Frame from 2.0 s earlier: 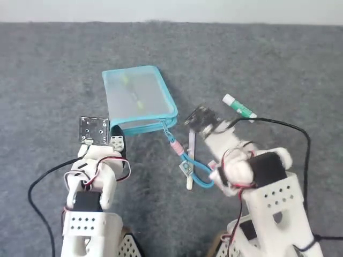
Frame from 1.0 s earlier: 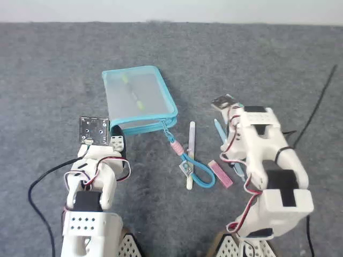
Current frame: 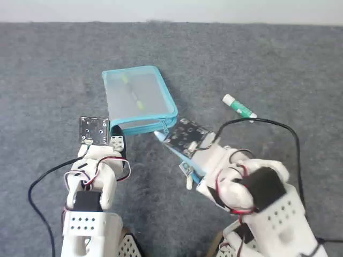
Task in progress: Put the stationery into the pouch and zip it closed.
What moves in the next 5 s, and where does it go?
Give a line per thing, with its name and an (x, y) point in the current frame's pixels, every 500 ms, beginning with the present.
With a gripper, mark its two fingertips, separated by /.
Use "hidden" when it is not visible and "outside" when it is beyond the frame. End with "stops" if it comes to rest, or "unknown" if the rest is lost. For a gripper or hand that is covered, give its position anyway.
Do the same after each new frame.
blue-trimmed mesh pouch: (139, 99) (139, 99) (139, 99) (139, 99) (139, 99) (133, 98) stops
light blue pen: (185, 158) (175, 148) (172, 146) (173, 150) (163, 137) (141, 110) (134, 104) stops
pink eraser: hidden hidden hidden hidden (220, 174) (220, 174) (220, 174) (220, 174) hidden (216, 178) (197, 164)
yellow-green pen: (133, 93) (133, 93) (133, 93) (133, 93) (133, 93) (127, 91) stops
right gripper: (190, 166)/(194, 162) (179, 155)/(183, 151) (175, 153)/(179, 149) (177, 157)/(181, 153) (166, 143)/(171, 139) (147, 118)/(155, 111) (164, 114)/(174, 107) (201, 150)/(214, 143) (210, 176)/(225, 167) (211, 180)/(220, 174) (194, 168)/(201, 162)

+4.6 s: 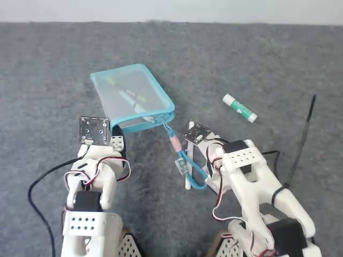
blue-trimmed mesh pouch: (132, 98) (132, 98) (132, 98) (130, 98) (125, 98) stops
light blue pen: (134, 104) (134, 104) (134, 104) (132, 103) (127, 97) hidden hidden (131, 95) stops
pink eraser: (216, 178) (192, 161) (173, 147) hidden hidden hidden hidden (110, 89) (108, 89) stops
yellow-green pen: (126, 90) (126, 90) (126, 90) (124, 90) (118, 89) hidden hidden (125, 87) stops
left gripper: (111, 127)/(115, 125) (111, 127)/(115, 125) (111, 127)/(115, 125) (111, 127)/(115, 125) (109, 126)/(114, 124) (110, 126)/(114, 124) (112, 126)/(117, 124) (110, 127)/(114, 124) (103, 127)/(107, 125) stops
right gripper: (211, 180)/(219, 175) (189, 165)/(197, 159) (166, 147)/(173, 141) (142, 123)/(148, 117) (133, 115)/(139, 109) (129, 118)/(134, 110) (133, 114)/(143, 103) (159, 117)/(170, 108) (191, 151)/(204, 143) (184, 162)/(197, 153) (180, 167)/(192, 158)

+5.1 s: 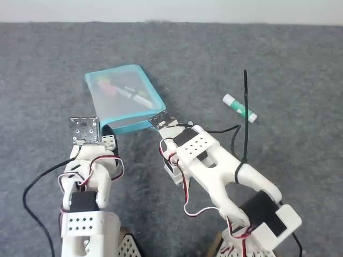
blue-trimmed mesh pouch: (125, 99) (125, 99) (125, 99) (125, 99) (125, 99) (126, 98) (126, 98) (122, 97) (117, 96) (117, 97) (121, 97)
pink eraser: (108, 88) (108, 88) (108, 88) (108, 88) (108, 88) (108, 88) (108, 88) (101, 88) (95, 88) (94, 88) (99, 87)
green and white glue stick: (240, 108) (240, 108) (240, 108) (240, 108) (240, 108) (244, 107) (238, 107) (196, 118) (153, 129) (155, 130) (156, 123)
yellow-green pen: (123, 87) (123, 87) (123, 87) (123, 87) (123, 87) (123, 87) (123, 87) (118, 87) (114, 86) (114, 86) (117, 86)
right gripper: (180, 169)/(191, 158) (201, 147)/(214, 139) (222, 126)/(236, 120) (239, 110)/(253, 105) (240, 114)/(250, 106) (243, 111)/(250, 105) (238, 112)/(244, 105) (195, 123)/(202, 116) (153, 134)/(159, 127) (153, 134)/(159, 126) (155, 128)/(161, 120)

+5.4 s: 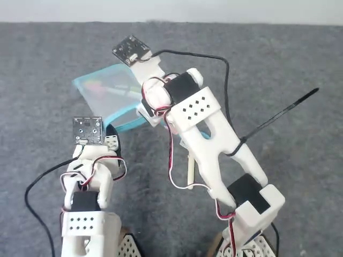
blue-trimmed mesh pouch: (119, 97) (106, 99) (115, 96) (116, 97) (118, 97) (119, 97) (122, 97) (126, 97) stops
light blue pen: (125, 94) (112, 97) (121, 93) (122, 93) (124, 93) (125, 94) (128, 94) (132, 94) stops
pink eraser: (96, 88) (80, 91) (90, 89) (92, 88) (93, 87) (95, 87) (98, 86) (101, 86) stops
green and white glue stick: (154, 114) hidden hidden hidden hidden (238, 85) hidden hidden hidden hidden hidden
yellow-green pen: (115, 87) (100, 89) (110, 87) (112, 87) (114, 87) (116, 87) (119, 87) (122, 87) stops
right gripper: (146, 115)/(153, 108) (141, 119)/(148, 112) (150, 112)/(158, 105) (182, 107)/(191, 102) (213, 103)/(225, 99) (245, 99)/(258, 95) (238, 96)/(252, 92) (231, 93)/(246, 89) (233, 94)/(242, 92) (244, 100)/(253, 98) (203, 126)/(211, 121)

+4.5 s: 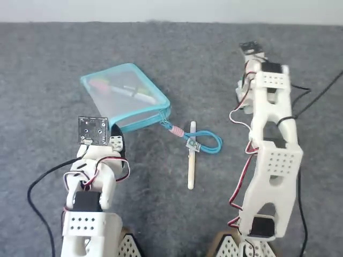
blue-trimmed mesh pouch: (126, 97) (126, 97) (126, 97) (126, 97) (135, 98) (136, 98) (132, 99) (129, 101) stops
light blue pen: (132, 94) (132, 94) (132, 94) (132, 94) hidden hidden (138, 98) (138, 101) stops
pink eraser: (101, 86) (101, 86) (101, 86) (101, 86) (110, 85) (110, 87) (108, 87) (110, 84) stops
green and white glue stick: hidden hidden (169, 139) (154, 135) hidden hidden (124, 97) stops
yellow-green pen: (122, 87) (122, 87) (122, 87) (122, 87) hidden hidden (130, 89) stops
left gripper: (110, 126)/(114, 124) (110, 126)/(114, 124) (110, 126)/(114, 124) (110, 126)/(114, 124) (120, 129)/(124, 127) (126, 130)/(130, 128) (117, 129)/(121, 128) (100, 129)/(105, 128) (97, 130)/(102, 128) stops
right gripper: (244, 100)/(253, 98) (203, 126)/(211, 121) (170, 146)/(177, 138) (154, 141)/(161, 134) (146, 118)/(153, 112) (143, 112)/(152, 104) (161, 117)/(172, 109) (187, 142)/(200, 134) (183, 164)/(196, 155) (180, 164)/(193, 155) (188, 158)/(199, 153)

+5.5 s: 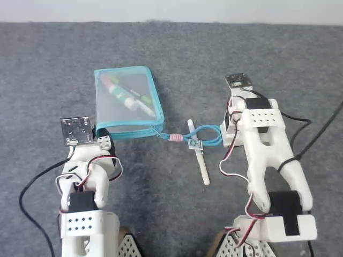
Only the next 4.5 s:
white and lilac pen: (198, 152) (198, 152) (198, 152) (198, 152) (198, 152) (207, 149) (203, 151) (185, 157) (170, 155) (152, 132)
right gripper: (228, 141)/(241, 138) (199, 146)/(212, 139) (197, 155)/(210, 148) (195, 162)/(208, 155) (196, 164)/(206, 159) (207, 160)/(213, 157) (205, 160)/(209, 157) (190, 165)/(194, 160) (175, 162)/(178, 157) (154, 136)/(157, 131)

